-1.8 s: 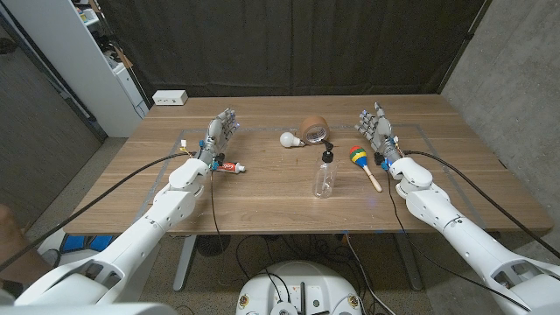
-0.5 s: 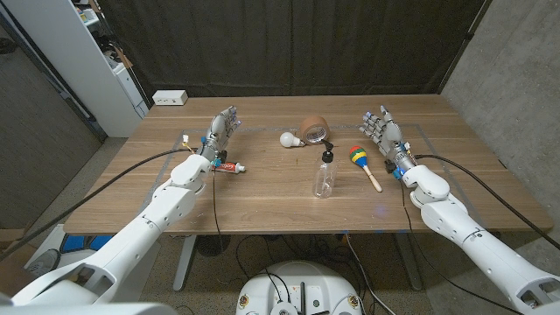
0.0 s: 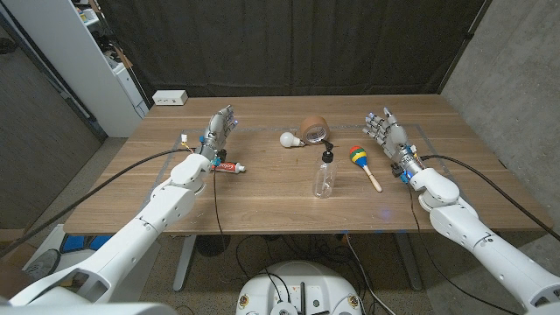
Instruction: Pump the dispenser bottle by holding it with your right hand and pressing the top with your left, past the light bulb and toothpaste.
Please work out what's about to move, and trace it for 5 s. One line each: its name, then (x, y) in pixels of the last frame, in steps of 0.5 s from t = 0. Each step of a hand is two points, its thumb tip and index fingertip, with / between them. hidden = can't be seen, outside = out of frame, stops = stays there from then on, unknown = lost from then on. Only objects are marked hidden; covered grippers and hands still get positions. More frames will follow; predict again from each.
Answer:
right robot hand: (385, 108)/(370, 114) (386, 115)/(372, 117) (382, 123)/(375, 121) (378, 133)/(377, 125) (371, 145)/(373, 129) (364, 156)/(367, 134) (355, 167)/(357, 140) (345, 176)/(348, 145) (336, 183)/(339, 150) (328, 186)/(332, 151) (323, 186)/(327, 152)

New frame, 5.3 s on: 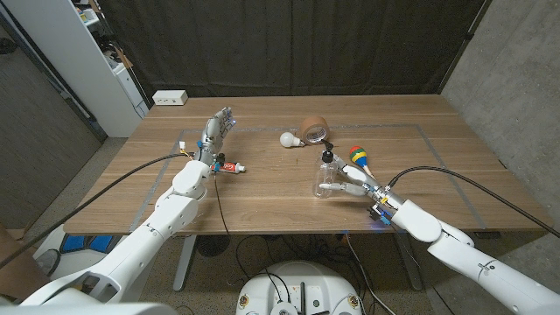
clear pump dispenser bottle: (325, 174) (325, 174) (325, 174) (325, 174) (325, 174) (324, 174) (327, 169) (330, 163) (333, 157) (334, 152) (334, 147)
left robot hand: (224, 110)/(229, 108) (224, 110)/(229, 109) (223, 110)/(229, 109) (225, 110)/(230, 110) (226, 111)/(231, 111) (225, 112)/(231, 112) (225, 109)/(231, 109) (225, 106)/(230, 105) (225, 102)/(231, 100) (228, 97)/(235, 94) (231, 91)/(238, 87)
right robot hand: (319, 186)/(325, 152) (317, 185)/(321, 152) (314, 184)/(317, 153) (314, 183)/(317, 155) (315, 181)/(316, 157) (314, 182)/(316, 158) (317, 177)/(319, 154) (320, 170)/(323, 149) (323, 163)/(326, 143) (323, 157)/(326, 138) (323, 152)/(326, 133)

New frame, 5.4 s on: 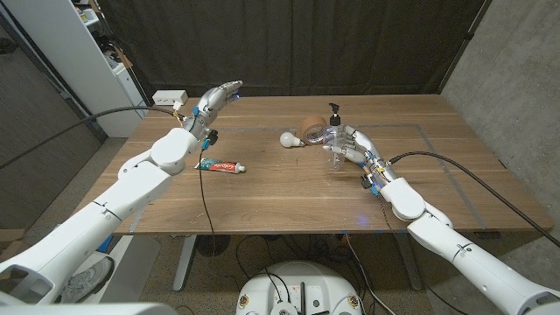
left robot hand: (233, 87)/(242, 82) (248, 81)/(259, 76) (263, 75)/(276, 70) (277, 76)/(291, 72) (291, 79)/(305, 75) (305, 81)/(319, 78) (310, 89)/(324, 87) (314, 95)/(327, 94) (316, 102)/(330, 99) (320, 107)/(333, 105) (321, 110)/(335, 107)

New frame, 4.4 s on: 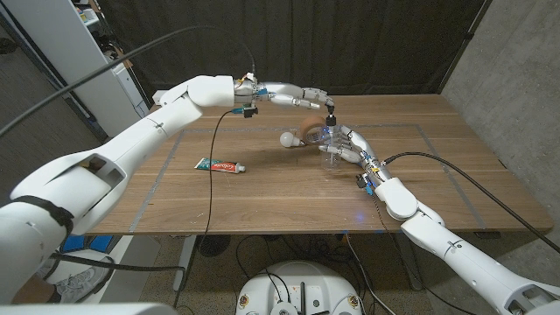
left robot hand: (319, 107)/(333, 104) (321, 110)/(334, 107) (323, 111)/(336, 108) (324, 112)/(337, 108) (324, 113)/(338, 109) (326, 114)/(339, 110) (327, 116)/(341, 111) (327, 118)/(341, 114) (327, 118)/(340, 113) stops

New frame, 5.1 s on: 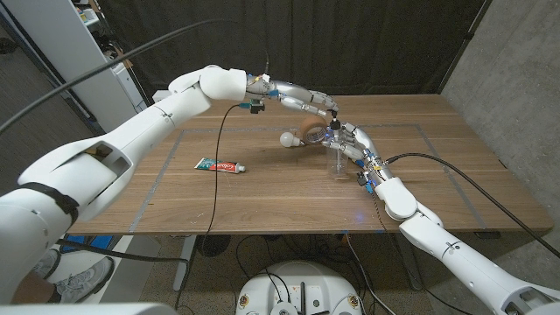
clear pump dispenser bottle: (338, 150) (338, 150) (338, 149) (336, 145) (335, 141) (332, 138) (329, 138) (327, 139) (327, 141) stops
left robot hand: (326, 115)/(338, 109) (326, 107)/(338, 101) (323, 95)/(334, 91) (306, 87)/(316, 83) (289, 79)/(297, 74) (266, 74)/(274, 71) (242, 85)/(251, 81) (228, 93)/(235, 91) (221, 97)/(228, 95) (214, 101)/(221, 100) (208, 103)/(216, 103)

